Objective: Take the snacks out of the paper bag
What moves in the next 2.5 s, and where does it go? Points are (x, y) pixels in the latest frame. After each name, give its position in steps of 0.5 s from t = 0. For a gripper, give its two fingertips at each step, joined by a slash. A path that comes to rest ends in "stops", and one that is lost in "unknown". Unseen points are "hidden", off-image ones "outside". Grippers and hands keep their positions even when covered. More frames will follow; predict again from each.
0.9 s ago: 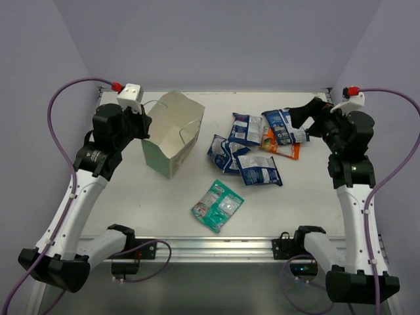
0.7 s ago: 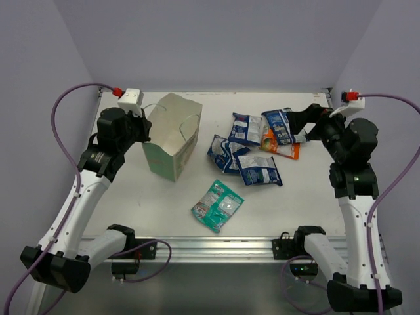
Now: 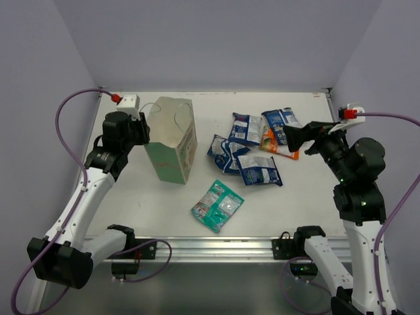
robot's left gripper: (141, 128)/(149, 128) (128, 119)/(151, 122) (130, 116)/(155, 125) (109, 103)/(140, 113) (45, 92)/(88, 92) (54, 92)/(94, 90)
robot's right gripper: (285, 126)/(311, 121) (285, 121)/(311, 116) (305, 105)/(337, 101) (343, 108)/(383, 104) (373, 121)/outside (368, 121)/(414, 119)

